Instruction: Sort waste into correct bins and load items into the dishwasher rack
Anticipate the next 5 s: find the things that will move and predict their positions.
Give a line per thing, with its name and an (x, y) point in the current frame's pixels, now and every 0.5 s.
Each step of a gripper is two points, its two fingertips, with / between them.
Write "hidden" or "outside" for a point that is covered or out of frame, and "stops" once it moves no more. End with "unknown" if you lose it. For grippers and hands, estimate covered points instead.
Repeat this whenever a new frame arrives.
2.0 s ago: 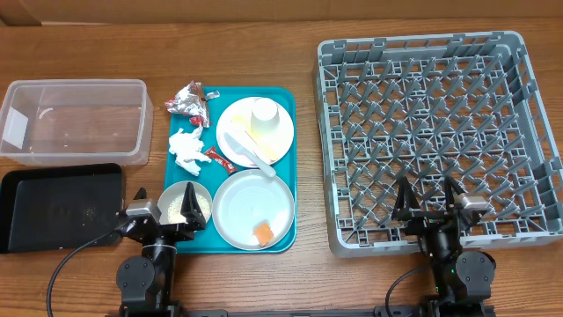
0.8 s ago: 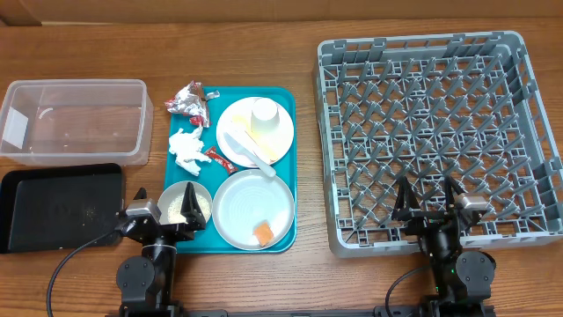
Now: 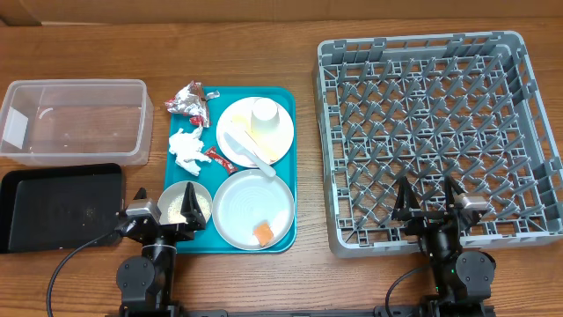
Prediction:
robot's left gripper: (145, 189)/(189, 183) (145, 189)/(189, 183) (201, 192)/(230, 202) (207, 196)/(240, 221) (168, 201)/(215, 207) (162, 220)/(206, 203) (177, 208)/(219, 188) (187, 215)/(226, 196) (197, 205)/(214, 197) (205, 201)/(208, 200) (202, 200)/(202, 200)

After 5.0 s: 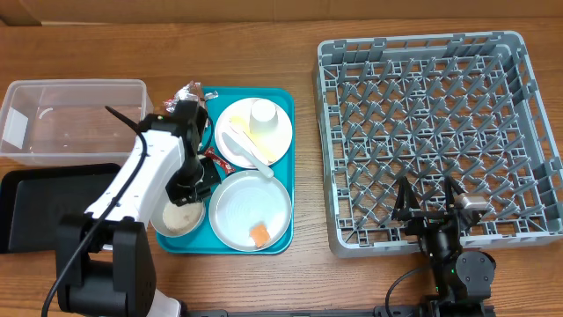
small white bowl: (178, 210) (156, 201) (98, 198) (62, 200) (57, 193) (52, 186) (49, 180) (52, 175) (60, 177) (66, 181) (68, 182)
white rice: (181, 213) (159, 204) (104, 201) (68, 204) (63, 199) (58, 195) (57, 192) (63, 192) (74, 203) (81, 212) (82, 214)
robot's left gripper: (202, 200)/(202, 200) (180, 186)/(180, 186) (111, 179)/(111, 179) (68, 174)/(69, 174) (67, 160)/(67, 159) (50, 165)/(50, 165) (50, 178)/(50, 178) (50, 169)/(50, 169) (57, 172)/(57, 171) (63, 175)/(63, 174) (67, 177)/(67, 177)

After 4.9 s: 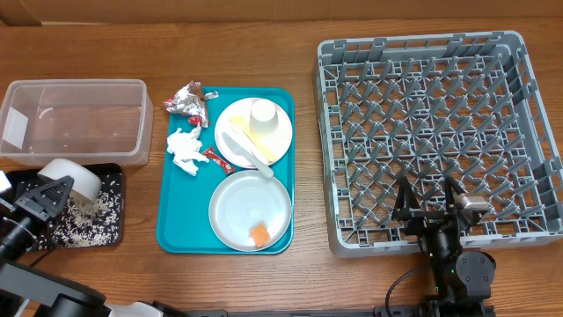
small white bowl: (69, 182) (62, 183) (59, 183) (56, 192) (51, 186) (47, 181) (44, 180) (40, 181) (43, 181) (64, 162) (133, 179)
robot's left gripper: (71, 179)/(71, 179) (64, 180)/(64, 180) (61, 178)/(61, 178) (57, 185)/(57, 185) (54, 179)/(54, 179) (47, 182)/(47, 182) (45, 183)/(45, 183) (42, 184)/(42, 184) (43, 184)/(43, 184) (66, 157)/(66, 157) (156, 168)/(157, 168)

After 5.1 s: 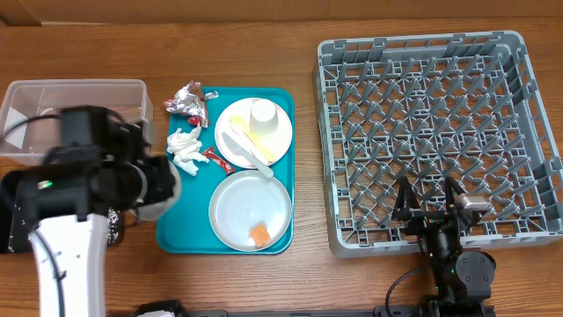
small white bowl: (151, 189) (170, 218) (179, 217) stops
robot's left gripper: (173, 181)/(173, 181) (191, 210)/(191, 210) (201, 212)/(201, 212) (193, 212)/(203, 210) (129, 173)/(166, 155) (85, 193)/(132, 160) (86, 193)/(128, 155) (82, 195)/(124, 157) (47, 210)/(88, 165) (39, 214)/(80, 167) (38, 215)/(80, 168)
robot's right gripper: (403, 178)/(446, 177) (403, 178)/(446, 177) (403, 178)/(446, 177) (403, 178)/(446, 177) (403, 178)/(446, 177) (399, 204)/(402, 179) (417, 187)/(434, 150) (281, 135)/(306, 116) (202, 184)/(241, 167) (190, 214)/(220, 198) (190, 219)/(218, 205)

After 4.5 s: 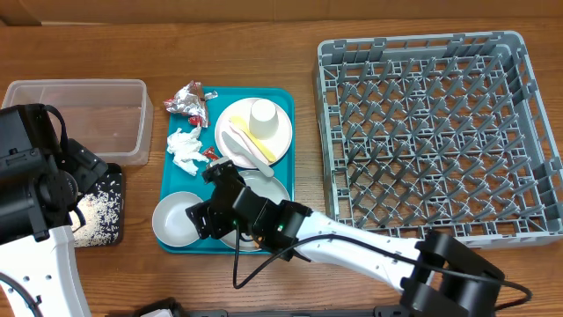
small white bowl: (180, 219) (180, 219) (180, 219) (180, 219) (180, 220) (179, 221) (188, 206) (245, 123) (397, 68) (479, 46) (467, 70)
robot's right gripper: (190, 214)/(220, 198) (190, 219)/(218, 205) (191, 227)/(217, 215) (195, 224)/(212, 216) (200, 223)/(210, 219) (203, 215)/(206, 213) (212, 200)/(212, 200) (269, 119)/(269, 119) (442, 79)/(442, 79) (497, 58)/(498, 59) (477, 69)/(478, 69)

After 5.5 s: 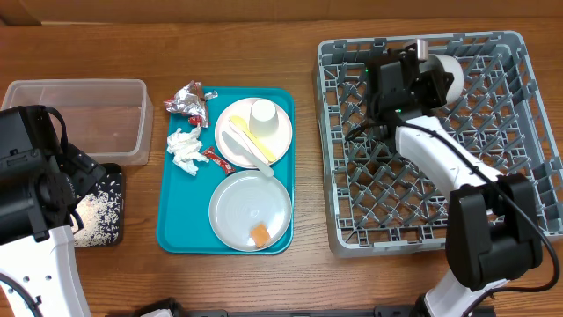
small white bowl: (442, 80) (422, 98) (406, 117) stops
robot's left gripper: (33, 219)/(76, 172) (33, 219)/(76, 172) (33, 219)/(76, 172) (33, 219)/(76, 172) (33, 219)/(76, 172) (33, 219)/(76, 172) (33, 211)/(74, 163) (121, 213)/(158, 173) (169, 227)/(209, 204) (188, 234)/(225, 220) (196, 229)/(220, 220)
robot's right gripper: (448, 81)/(449, 81) (414, 85)/(443, 79) (409, 63)/(446, 73) (412, 88)/(415, 89) (325, 115)/(370, 118) (420, 90)/(466, 109) (430, 87)/(472, 112) stops

